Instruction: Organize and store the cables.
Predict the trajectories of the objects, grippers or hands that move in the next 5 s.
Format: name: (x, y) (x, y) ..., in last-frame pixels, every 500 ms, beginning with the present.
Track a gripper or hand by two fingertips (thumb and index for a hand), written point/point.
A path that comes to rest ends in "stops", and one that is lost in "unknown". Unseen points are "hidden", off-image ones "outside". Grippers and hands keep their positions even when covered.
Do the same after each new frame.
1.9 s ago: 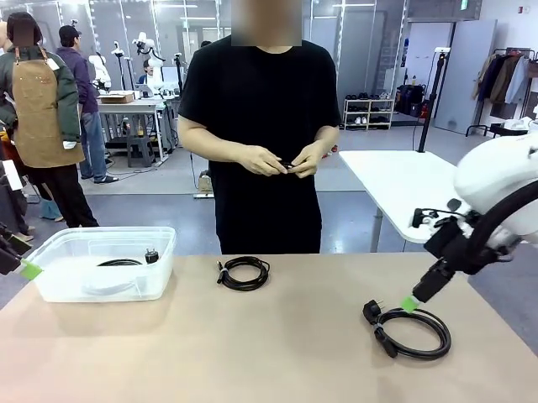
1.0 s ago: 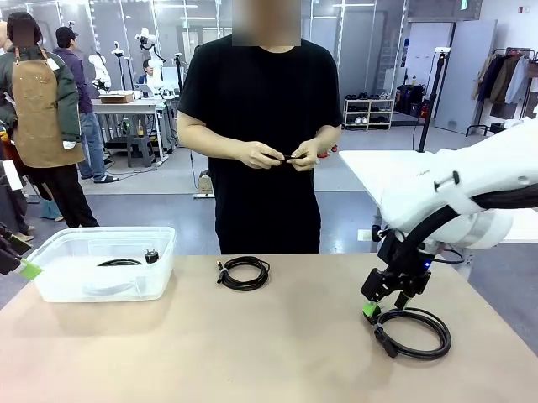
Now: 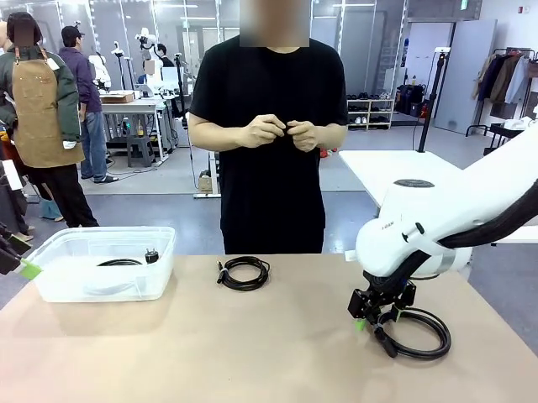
coiled black power cord: (409, 331) (407, 331) (403, 325) (400, 322) (401, 322) (401, 322) (379, 317) (322, 322) (272, 327) (249, 334) (247, 337)
coiled black USB cable: (283, 130) (284, 139) (329, 148) (363, 154) (380, 154) (384, 155) (389, 156) (344, 152) (296, 149) (235, 150) (250, 129)
hand on the left: (281, 128)/(285, 127) (281, 137)/(286, 139) (333, 145)/(336, 150) (387, 173)/(391, 179) (397, 187)/(401, 197) (399, 190)/(403, 200) (391, 153)/(397, 158) (346, 148)/(351, 152) (298, 144)/(301, 149) (239, 148)/(235, 160) (255, 136)/(251, 144)
hand on the right: (288, 123)/(288, 132) (285, 135)/(285, 144) (332, 143)/(336, 149) (360, 150)/(375, 150) (375, 149)/(392, 147) (378, 149)/(398, 147) (388, 149)/(402, 152) (346, 147)/(351, 153) (302, 145)/(299, 154) (245, 143)/(243, 152) (260, 127)/(255, 133)
robot's right gripper: (393, 321)/(360, 327) (377, 330)/(372, 331) (375, 326)/(372, 327) (375, 324)/(369, 325) (378, 322)/(370, 324) (378, 323)/(370, 325) (360, 316)/(352, 319) (305, 317)/(297, 321) (246, 328)/(238, 331) (225, 338)/(214, 342) (227, 333)/(204, 340)

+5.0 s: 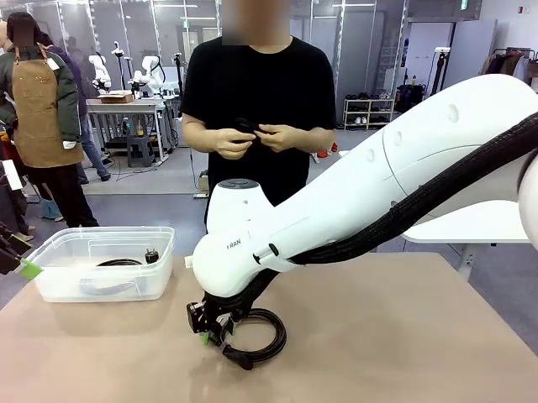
coiled black USB cable: (250, 129) (274, 124) (286, 126) (284, 133) (277, 136) (274, 140) stops
hand on the left: (255, 136)/(251, 144) (273, 133)/(278, 137) (284, 129)/(290, 132) (280, 130)/(284, 132) (274, 133)/(278, 139) (269, 139)/(274, 145) (271, 141)/(275, 147) (274, 142)/(278, 148) stops
hand on the right: (260, 127)/(255, 133) (288, 120)/(280, 127) (293, 119)/(287, 127) (288, 130)/(283, 137) (281, 135)/(278, 143) stops
robot's left gripper: (34, 275)/(27, 252) (34, 275)/(27, 252) (34, 275)/(26, 252) (34, 275)/(26, 252) (34, 275)/(26, 252) (68, 276)/(50, 257) (140, 291)/(110, 273) (183, 311)/(146, 299) (192, 317)/(153, 309) (193, 317)/(154, 308) (209, 317)/(166, 310)
robot's right gripper: (227, 333)/(204, 340) (245, 307)/(208, 318) (288, 278)/(256, 289) (369, 278)/(344, 290) (439, 270)/(424, 287) (479, 261)/(479, 285) (514, 280)/(517, 302) (532, 293)/outside outside stops

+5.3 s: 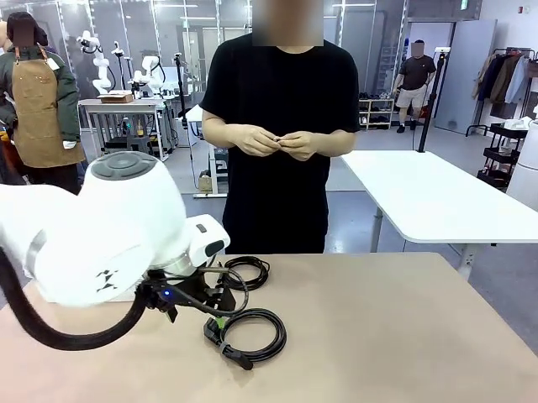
coiled black power cord: (247, 337) (247, 337) (247, 337) (247, 337) (247, 337) (247, 337) (249, 337) (252, 332) (243, 308) (238, 308) (230, 302)
coiled black USB cable: (277, 140) (277, 142) (279, 145) (281, 147) (280, 149) (280, 141) (282, 134) (281, 138) (281, 143) (284, 151) (283, 161)
hand on the left: (276, 138)/(281, 146) (275, 141)/(279, 148) (278, 144)/(279, 151) (279, 146)/(282, 154) (278, 148)/(282, 156) (280, 137)/(282, 145) (280, 129)/(282, 137) (280, 133)/(282, 140) (279, 137)/(282, 147) (283, 149)/(284, 157) (281, 159)/(281, 165)
hand on the right: (281, 138)/(278, 143) (279, 141)/(278, 148) (280, 146)/(282, 152) (282, 149)/(286, 154) (282, 149)/(283, 157) (283, 137)/(282, 144) (283, 129)/(282, 135) (283, 134)/(282, 140) (284, 140)/(283, 146) (289, 149)/(284, 154) (289, 160)/(282, 167)
robot's left gripper: (222, 321)/(177, 315) (238, 328)/(193, 325) (245, 330)/(201, 334) (244, 334)/(203, 346) (242, 341)/(203, 357) (224, 352)/(223, 353) (231, 348)/(222, 352) (233, 335)/(225, 338) (219, 303)/(210, 304) (214, 304)/(205, 305) (213, 304)/(204, 305)

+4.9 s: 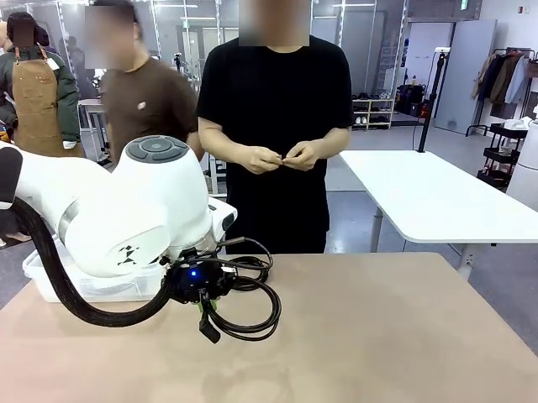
coiled black power cord: (238, 309) (200, 274) (142, 241) (118, 233) (108, 231) (107, 231) (109, 237) (113, 247) (117, 253) (120, 257) (121, 259)
coiled black USB cable: (282, 159) (287, 172) (307, 191) (358, 259) (382, 306) (388, 321) stops
hand on the left: (280, 157)/(281, 163) (283, 165)/(281, 172) (297, 186)/(293, 196) (284, 215)/(282, 223) (259, 220)/(257, 227) (246, 226)/(244, 232) (240, 240)/(236, 246) (231, 251)/(224, 259) (225, 249)/(220, 256) (221, 243)/(217, 250) (225, 236)/(223, 241)
hand on the right: (288, 156)/(282, 162) (295, 174)/(282, 186) (313, 186)/(318, 196) (353, 243)/(360, 245) (373, 284)/(382, 283) (378, 284)/(389, 284) (363, 256)/(373, 259) (336, 225)/(342, 228) (328, 228)/(333, 232) (325, 240)/(328, 244) (324, 247)/(327, 252)
robot's left gripper: (214, 304)/(205, 306) (180, 273)/(172, 274) (123, 238)/(115, 240) (88, 229)/(81, 231) (85, 230)/(77, 232) (83, 225)/(76, 228) (91, 237)/(84, 239) (96, 245)/(89, 246) (105, 242)/(74, 248) (102, 235)/(68, 240) (102, 237)/(68, 241)

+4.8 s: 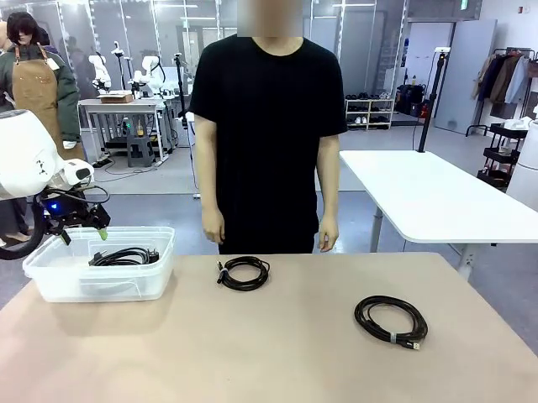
hand on the left: (223, 238)/(220, 243) (229, 233)/(226, 238) (198, 248)/(195, 254) (187, 249)/(184, 256) (192, 250)/(187, 257) (201, 250)/(198, 257) stops
hand on the right: (320, 246)/(323, 251) (330, 248)/(334, 253) (288, 249)/(293, 253) (285, 250)/(290, 253) (290, 250)/(295, 255) (292, 251)/(298, 255) stops
robot's left gripper: (102, 238)/(69, 242) (102, 237)/(68, 241) (102, 237)/(68, 241) (100, 221)/(68, 223) (60, 247)/(36, 237) (1, 282)/outside outside stops
robot's right gripper: outside outside outside outside outside outside outside outside outside (509, 288)/(522, 322) (483, 291)/(500, 327)

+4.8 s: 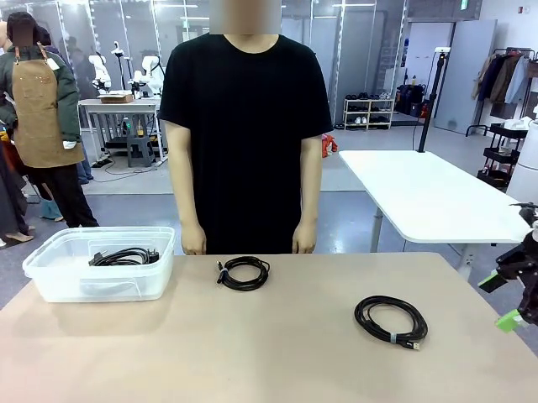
hand on the left: (205, 251)/(201, 257) (204, 251)/(200, 257) (203, 251)/(200, 257) (203, 251)/(200, 257) (208, 250)/(204, 255) (218, 246)/(215, 252) (206, 240)/(204, 246) (188, 234)/(185, 241) (197, 234)/(194, 241) (201, 233)/(198, 240) (205, 231)/(202, 239)
hand on the right: (294, 251)/(300, 255) (294, 251)/(300, 255) (292, 251)/(298, 255) (291, 251)/(297, 255) (296, 251)/(302, 255) (308, 250)/(314, 253) (296, 245)/(301, 249) (275, 240)/(279, 244) (285, 240)/(289, 244) (287, 240)/(291, 245) (290, 241)/(294, 245)
robot's left gripper: outside outside (11, 261)/(5, 238) (151, 228)/(122, 215) (180, 221)/(145, 213) (182, 221)/(146, 212) (206, 232)/(170, 225) (243, 250)/(206, 249) (247, 267)/(213, 269) stops
robot's right gripper: (483, 291)/(499, 326) (501, 289)/(518, 326) outside outside stops

